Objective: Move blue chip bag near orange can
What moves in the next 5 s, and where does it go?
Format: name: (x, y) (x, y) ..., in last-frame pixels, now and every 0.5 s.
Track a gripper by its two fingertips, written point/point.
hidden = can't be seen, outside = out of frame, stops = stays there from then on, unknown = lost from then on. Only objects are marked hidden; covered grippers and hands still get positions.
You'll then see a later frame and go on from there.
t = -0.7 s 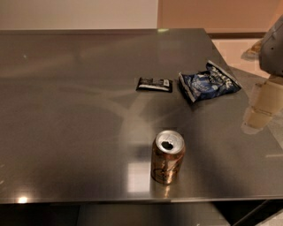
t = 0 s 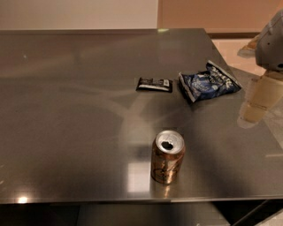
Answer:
blue chip bag: (208, 83) (208, 83) (208, 83) (208, 83) (208, 84) (208, 84) (208, 83) (209, 83) (209, 85) (209, 91) (210, 100)
robot gripper: (244, 125)/(239, 53) (229, 111)/(227, 50) (221, 104)/(221, 51) (216, 99)/(218, 54) (214, 98)/(217, 58) (212, 96)/(216, 63) (209, 94)/(213, 72) (212, 89)/(214, 77) (215, 89)/(215, 81) (218, 94)/(217, 85) (220, 103)/(219, 93)

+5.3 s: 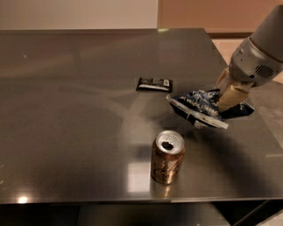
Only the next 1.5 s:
blue chip bag: (209, 109) (205, 120) (199, 126) (192, 129)
robot gripper: (219, 111)/(217, 100) (216, 122)/(214, 111) (215, 131)/(210, 107) (215, 139)/(205, 96)

